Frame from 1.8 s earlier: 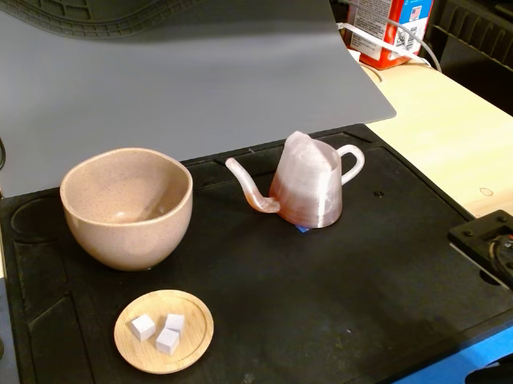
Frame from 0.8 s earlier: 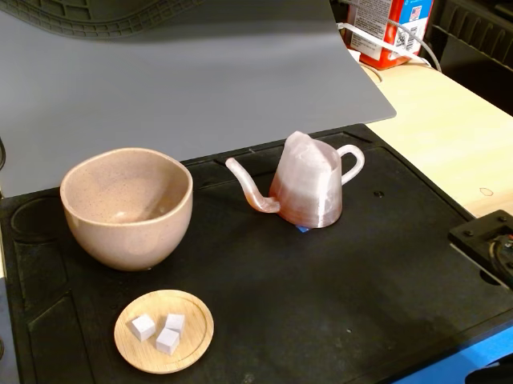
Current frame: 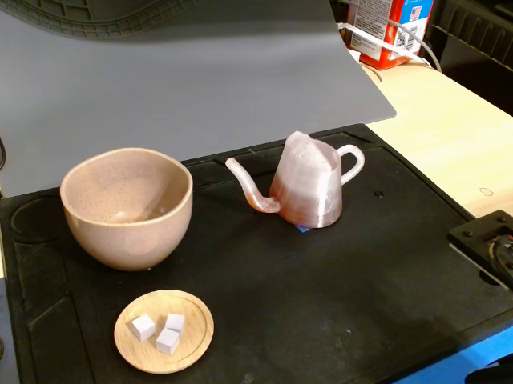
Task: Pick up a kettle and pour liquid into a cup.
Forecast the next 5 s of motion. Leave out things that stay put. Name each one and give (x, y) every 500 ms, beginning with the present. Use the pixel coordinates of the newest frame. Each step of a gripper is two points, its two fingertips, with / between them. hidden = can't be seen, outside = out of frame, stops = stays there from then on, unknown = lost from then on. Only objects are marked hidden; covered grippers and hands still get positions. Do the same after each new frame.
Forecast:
translucent pink kettle: (303, 182) (303, 182) (303, 182) (303, 182) (303, 182) (303, 182) (303, 182) (303, 182) (303, 182) (304, 182) (302, 164)
gripper: outside (408, 250)/(408, 250) (383, 186)/(384, 186) (361, 158)/(374, 153) (350, 148)/(362, 139) (340, 148)/(352, 137) (350, 144)/(362, 134) (344, 141)/(356, 131) (339, 142)/(351, 132) (344, 136)/(353, 130) (340, 131)/(343, 129)

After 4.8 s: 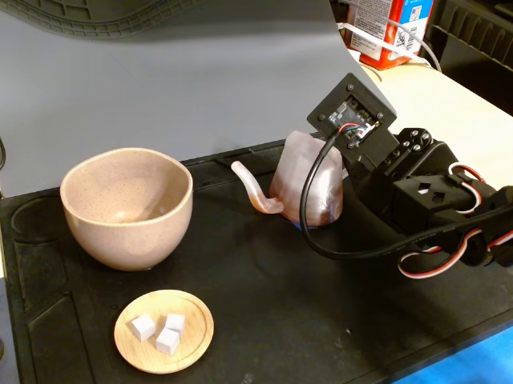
translucent pink kettle: (305, 182) (297, 137) (246, 122) (254, 117) (264, 101) (285, 97) (314, 104) (307, 163) (301, 181) (298, 187) (296, 189)
gripper: (344, 136)/(347, 134) (343, 83)/(346, 81) (292, 63)/(294, 61) (294, 54)/(296, 52) (289, 23)/(291, 20) (294, 14)/(295, 11) (329, 47)/(332, 45) (359, 114)/(361, 113) (340, 124)/(342, 123) (338, 135)/(340, 134) (332, 137)/(363, 113)

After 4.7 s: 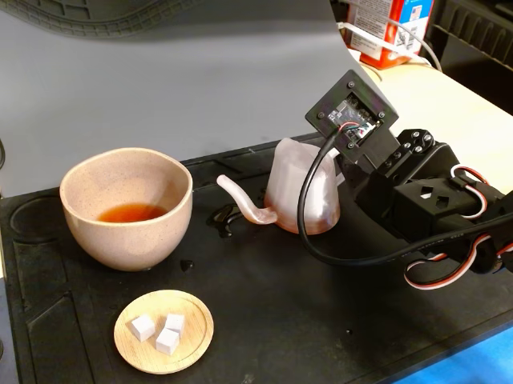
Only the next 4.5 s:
gripper: (338, 137)/(340, 135) (330, 142)/(361, 119) (366, 127)/(381, 117) outside (460, 233)/(460, 232) (503, 380)/(504, 379) stops

